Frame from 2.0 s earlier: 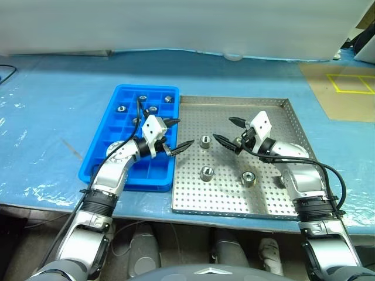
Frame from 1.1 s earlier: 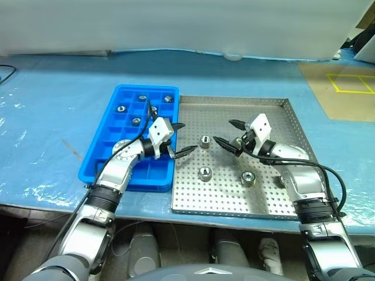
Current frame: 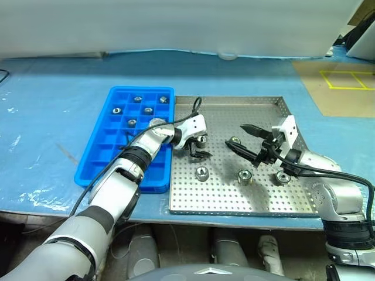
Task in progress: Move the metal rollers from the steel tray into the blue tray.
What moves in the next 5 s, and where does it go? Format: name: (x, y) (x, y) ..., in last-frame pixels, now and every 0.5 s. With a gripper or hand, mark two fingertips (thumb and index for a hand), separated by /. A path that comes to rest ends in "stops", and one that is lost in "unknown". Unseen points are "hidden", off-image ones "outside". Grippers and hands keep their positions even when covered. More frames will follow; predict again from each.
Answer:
metal roller: (202, 141) (201, 134) (174, 111) (132, 121) (122, 128) hidden (107, 135) (106, 137) (105, 137) hidden (122, 128)
metal roller: (202, 174) (203, 173) (204, 174) (213, 176) (216, 176) (213, 176) (203, 174) (201, 172) (193, 157) (156, 121) (114, 138)
metal roller: (234, 143) (235, 143) (237, 144) (246, 148) (248, 150) (245, 149) (235, 143) (231, 142) (232, 142) (235, 143) hidden
metal roller: (245, 177) (245, 178) (247, 179) (257, 185) (259, 185) (256, 183) (246, 178) (242, 177) (243, 177) (248, 179) (256, 184)
left gripper: (207, 135)/(213, 155) (208, 130)/(214, 141) (180, 108)/(187, 110) (130, 117)/(141, 117) (127, 117)/(139, 120) (166, 103)/(177, 115) (204, 145)/(202, 164) (209, 168)/(201, 187) (204, 154)/(205, 166) (162, 112)/(172, 117) (112, 124)/(126, 125)
right gripper: (240, 126)/(225, 142) (238, 126)/(223, 142) (214, 121)/(203, 139) (192, 119)/(186, 139) (194, 123)/(188, 142) (214, 126)/(204, 145) (240, 134)/(226, 151) (245, 136)/(229, 152) (239, 134)/(225, 151) (217, 131)/(209, 151) (198, 131)/(195, 152)

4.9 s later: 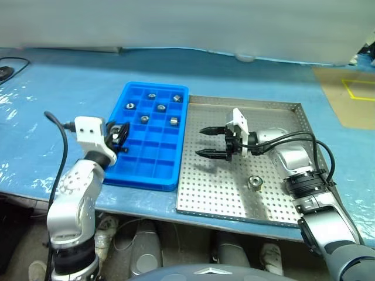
metal roller: (121, 128) (129, 126) (130, 126) hidden (104, 136) (101, 138) (102, 138) (101, 139) (105, 137) stops
metal roller: (115, 135) (107, 147) hidden hidden (97, 170) (94, 172) (95, 173) (94, 174) hidden (97, 173) (97, 172)
metal roller: hidden (253, 151) (251, 151) (249, 150) (233, 142) (235, 122) hidden (204, 187) (204, 183) (203, 183) (206, 172)
metal roller: (255, 183) (262, 187) (262, 187) (260, 185) (244, 176) (238, 174) hidden (238, 174) (242, 176) stops
metal roller: hidden hidden hidden (298, 190) (282, 177) (276, 173) hidden (275, 174) (279, 176) stops
left gripper: (114, 122)/(128, 123) (104, 135)/(118, 135) (98, 139)/(121, 139) (146, 118)/(165, 126) (199, 111)/(214, 125) (213, 117)/(225, 132) (217, 123)/(229, 138) (216, 122)/(227, 138) (208, 146)/(211, 168) (210, 168)/(206, 191) (216, 167)/(214, 183)
right gripper: (199, 131)/(196, 152) (192, 131)/(191, 153) (192, 132)/(190, 154) (209, 127)/(202, 147) (246, 130)/(232, 147) (257, 132)/(240, 147) (259, 133)/(241, 148) (258, 134)/(241, 150) (249, 137)/(234, 155) (248, 142)/(233, 159) (247, 142)/(232, 159)
human hand: outside outside outside outside (257, 139)/(244, 122) (244, 125)/(233, 118) (203, 175)/(194, 170) (232, 181)/(215, 166) outside outside outside

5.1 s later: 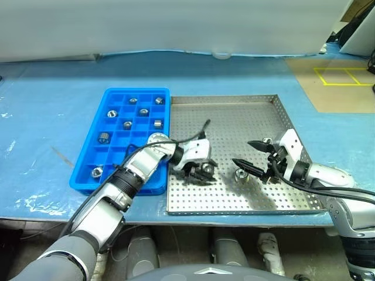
metal roller: (104, 138) (109, 135) (116, 131) (123, 128) (123, 128) (120, 130) (111, 134) (108, 135) (115, 131) (128, 126) (131, 126)
metal roller: (207, 169) (177, 135) (142, 128) (123, 142) (134, 148) hidden hidden hidden hidden (139, 145) (142, 144)
metal roller: (241, 176) (245, 177) (251, 181) (257, 183) (256, 183) (254, 182) (244, 175) (230, 162) (187, 130) (168, 124) (166, 126)
metal roller: (278, 176) (282, 178) (286, 181) hidden hidden hidden hidden (281, 178) hidden (300, 191) (303, 194)
metal roller: (267, 144) hidden hidden hidden hidden hidden (274, 147) (271, 146) hidden (290, 156) (294, 159)
left gripper: (217, 166)/(216, 180) (182, 130)/(190, 139) (142, 123)/(154, 126) (117, 136)/(134, 137) (126, 129)/(150, 134) (163, 109)/(182, 123) (196, 138)/(204, 162) (189, 138)/(197, 162) (166, 135)/(177, 158) (132, 140)/(152, 158) (129, 139)/(149, 154)
right gripper: (247, 142)/(232, 159) (216, 128)/(207, 148) (188, 120)/(184, 145) (179, 122)/(177, 148) (186, 124)/(184, 149) (211, 133)/(203, 154) (232, 156)/(222, 174) (221, 153)/(216, 164) (178, 124)/(175, 135) (159, 118)/(156, 128) (161, 119)/(156, 129)

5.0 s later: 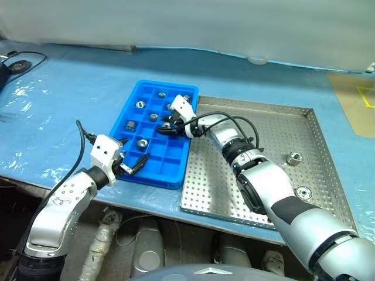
metal roller: (131, 126) (124, 129) (113, 133) (108, 135) (103, 138) (115, 132) (129, 127) (138, 124) (135, 125) (121, 130) (108, 135)
metal roller: (142, 144) hidden hidden hidden hidden hidden (141, 145) (149, 143) (152, 142) hidden hidden
metal roller: (166, 126) (155, 133) (145, 138) (141, 138) (138, 140) hidden (157, 135) hidden hidden hidden (142, 138)
metal roller: (303, 194) (296, 189) (287, 181) (282, 178) (268, 164) (200, 139) (166, 145) (159, 152) (154, 159) (142, 168) (133, 174)
metal roller: (294, 159) hidden hidden (269, 145) (264, 143) hidden (293, 159) (302, 165) (299, 163) (282, 153) (269, 144)
left gripper: (129, 139)/(149, 154) (154, 136)/(171, 153) (184, 133)/(197, 153) (195, 135)/(206, 156) (195, 134)/(205, 155) (155, 134)/(171, 152) (130, 142)/(150, 158) (129, 144)/(148, 161) (141, 143)/(159, 161) (170, 140)/(184, 160) (189, 141)/(199, 163)
right gripper: (161, 119)/(156, 129) (196, 122)/(186, 137) (240, 127)/(227, 141) (265, 157)/(256, 168) (265, 158)/(257, 166) (193, 133)/(191, 144) (157, 140)/(159, 152) (151, 147)/(152, 159) (170, 139)/(167, 153) (220, 119)/(208, 130) (253, 117)/(238, 125)

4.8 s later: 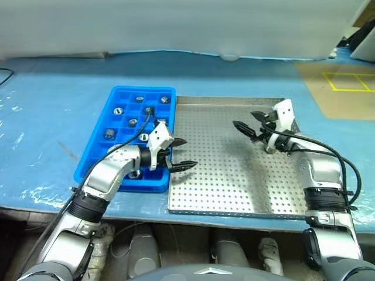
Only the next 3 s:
metal roller: (110, 134) (105, 137) (101, 139) (119, 130) (129, 127) (122, 129) (112, 133)
metal roller: (144, 138) (141, 139) (138, 140) (153, 136) (161, 134) (156, 135) hidden
metal roller: (134, 173) (132, 175) (129, 177) (142, 170) (150, 168) (145, 169) (137, 173)
metal roller: (271, 147) (265, 141) (243, 115) (184, 126) (173, 147) (168, 153) (160, 153)
left gripper: (187, 142)/(197, 163) (192, 141)/(201, 163) (185, 135)/(195, 156) (149, 144)/(165, 162) (140, 144)/(157, 161) (160, 132)/(174, 150) (178, 125)/(190, 144)
right gripper: (250, 112)/(233, 121) (257, 125)/(245, 131) (241, 111)/(232, 116) (181, 121)/(177, 132) (168, 133)/(166, 150) (197, 125)/(189, 142) (225, 118)/(211, 131)

